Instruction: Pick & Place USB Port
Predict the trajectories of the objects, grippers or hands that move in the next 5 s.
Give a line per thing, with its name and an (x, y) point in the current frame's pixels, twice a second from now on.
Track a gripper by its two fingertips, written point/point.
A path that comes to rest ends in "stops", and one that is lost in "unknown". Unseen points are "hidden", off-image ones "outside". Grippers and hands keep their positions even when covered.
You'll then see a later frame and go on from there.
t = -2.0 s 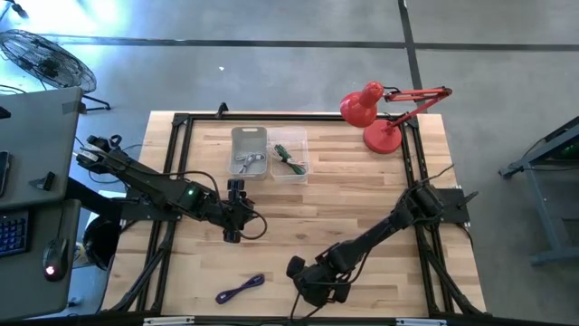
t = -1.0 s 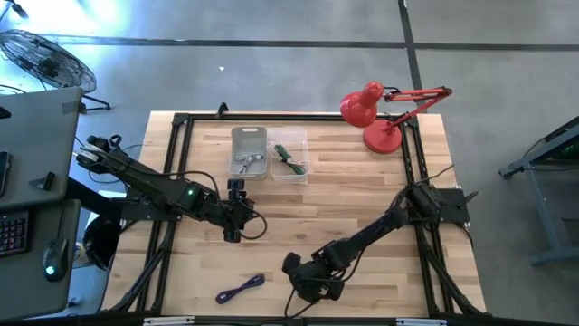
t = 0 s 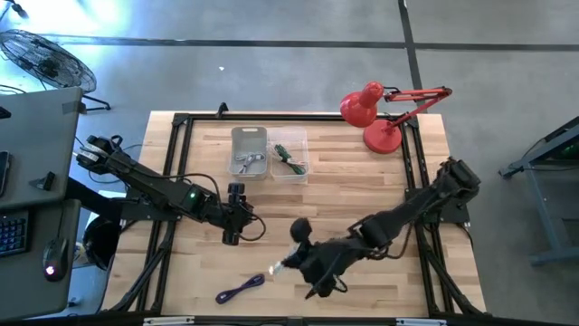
white USB cable: (284, 259) (279, 248) (275, 241) (276, 247) (280, 250) (282, 251) (283, 252) (281, 249) (278, 245) (275, 241) (271, 231)
robot's left gripper: (253, 208)/(252, 221) (252, 214)/(249, 227) (259, 219)/(257, 232) (271, 242)/(266, 255) (272, 233)/(269, 246) (274, 234)/(272, 249) (273, 235)/(271, 250) (269, 247)/(266, 262) (272, 244)/(269, 260) (275, 247)/(274, 253) (276, 245)/(275, 247)
robot's right gripper: (284, 265)/(284, 264) (277, 238)/(277, 238) (273, 247)/(273, 247) (274, 251)/(274, 251) (279, 255)/(279, 255) (282, 258)/(282, 258) (282, 258)/(282, 258) (281, 255)/(281, 255) (277, 250)/(277, 250) (272, 246)/(272, 246) (273, 246)/(273, 244)

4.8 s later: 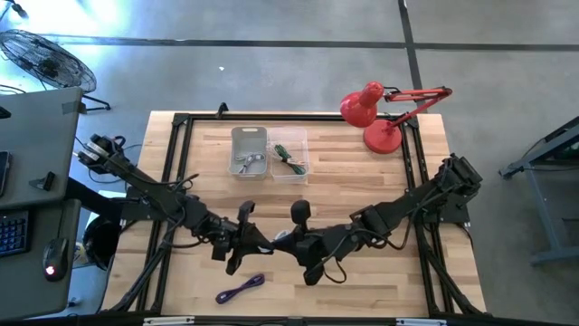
white USB cable: (275, 242) (266, 216) (252, 167) (244, 134) (245, 141) (246, 147) stops
robot's left gripper: (275, 249)/(274, 251) (270, 222)/(270, 224) (258, 174)/(258, 175) (251, 138)/(251, 140) (253, 148)/(253, 150) (251, 146)/(250, 153) (245, 137)/(243, 148) (227, 176)/(223, 187) (232, 228)/(229, 240) (236, 260)/(235, 274) (248, 290)/(247, 303)
robot's right gripper: (273, 246)/(273, 246) (275, 236)/(275, 228) (282, 210)/(285, 196) (290, 195)/(293, 182) (293, 189)/(296, 175) (291, 196)/(292, 182) (291, 195)/(292, 180) (295, 194)/(296, 179) (304, 210)/(303, 196) (314, 237)/(313, 222) (329, 265)/(327, 249)

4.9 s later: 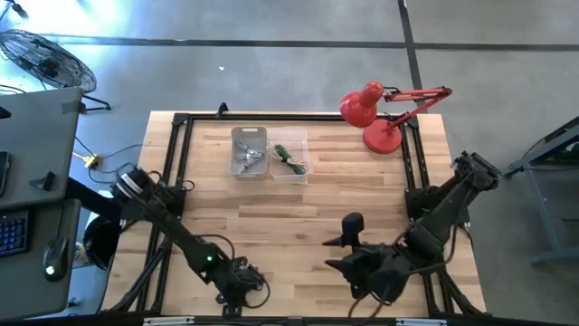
purple USB cable: (240, 289) (236, 285) (234, 283) (233, 283) (233, 283) (231, 277) (234, 269) (256, 254) (266, 233) (281, 218) (291, 218)
robot's left gripper: (249, 291)/(248, 304) (248, 287)/(248, 300) (244, 271)/(245, 285) (236, 267)/(238, 280) (234, 270)/(236, 283) (232, 268)/(234, 281) (235, 266)/(235, 268) (259, 246)/(259, 247) (267, 230)/(267, 231) (281, 216)/(281, 217) (301, 210)/(301, 211)
robot's right gripper: (326, 260)/(323, 244) (338, 277)/(335, 260) (338, 276)/(335, 260) (339, 276)/(335, 260) (339, 276)/(335, 260) (339, 277)/(335, 260) (340, 279)/(336, 263) (342, 261)/(341, 245) (344, 235)/(347, 221) (316, 230)/(320, 217) (314, 236)/(316, 223)

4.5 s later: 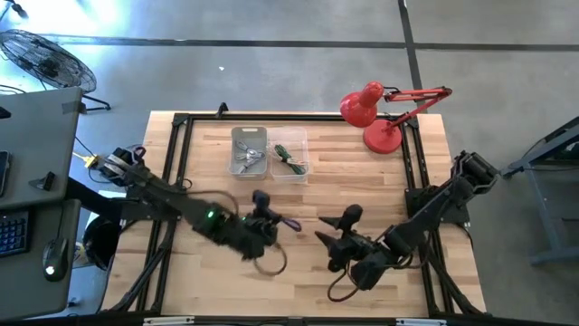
purple USB cable: (281, 218) (291, 218) (300, 217) (303, 218) (303, 219) (304, 218) (306, 211) (303, 182) (299, 159) stops
robot's left gripper: (281, 216)/(281, 217) (301, 210)/(301, 211) (305, 217)/(305, 218) (304, 219)/(304, 220) (304, 220)/(304, 221) (304, 219)/(304, 220) (306, 216)/(303, 225) (280, 201)/(278, 211) (264, 192)/(263, 202) stops
robot's right gripper: (316, 230)/(320, 217) (314, 236)/(316, 223) (310, 230)/(311, 217) (307, 230)/(307, 219) (301, 230)/(301, 225) (302, 224)/(302, 223) (303, 223)/(303, 221) (306, 188)/(306, 187) (299, 155)/(300, 154) (298, 147)/(299, 143) (295, 150)/(300, 138)

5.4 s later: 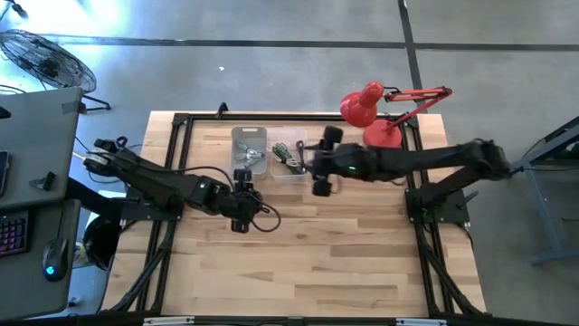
robot's left gripper: (259, 193)/(258, 203) (245, 168)/(246, 179) (232, 152)/(235, 163) (231, 155)/(235, 166) (236, 160)/(239, 170) (239, 171)/(242, 181) (239, 174)/(242, 185) (241, 177)/(244, 187) (245, 174)/(249, 183) (252, 196)/(251, 205) (232, 208)/(229, 218)
robot's right gripper: (299, 163)/(302, 149) (355, 177)/(356, 161) (388, 170)/(388, 169) (391, 175)/(391, 175) (379, 181)/(379, 181) (369, 186)/(369, 186) (364, 181)/(364, 181) stops

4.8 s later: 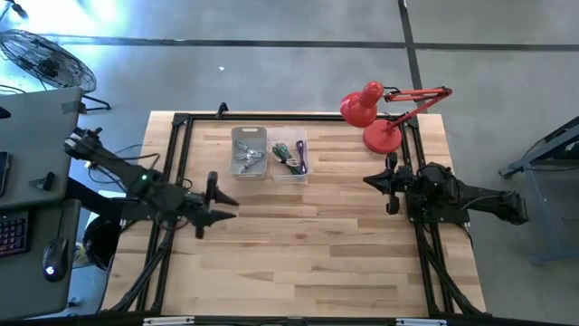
robot's left gripper: (240, 204)/(237, 215) (228, 208)/(225, 218) (224, 217)/(224, 217) (223, 219)/(223, 219) (215, 211)/(215, 211) (218, 204)/(218, 204) (222, 210)/(222, 210) (220, 217)/(220, 217) (224, 211)/(224, 211) (229, 190)/(229, 190) (229, 191)/(229, 191)

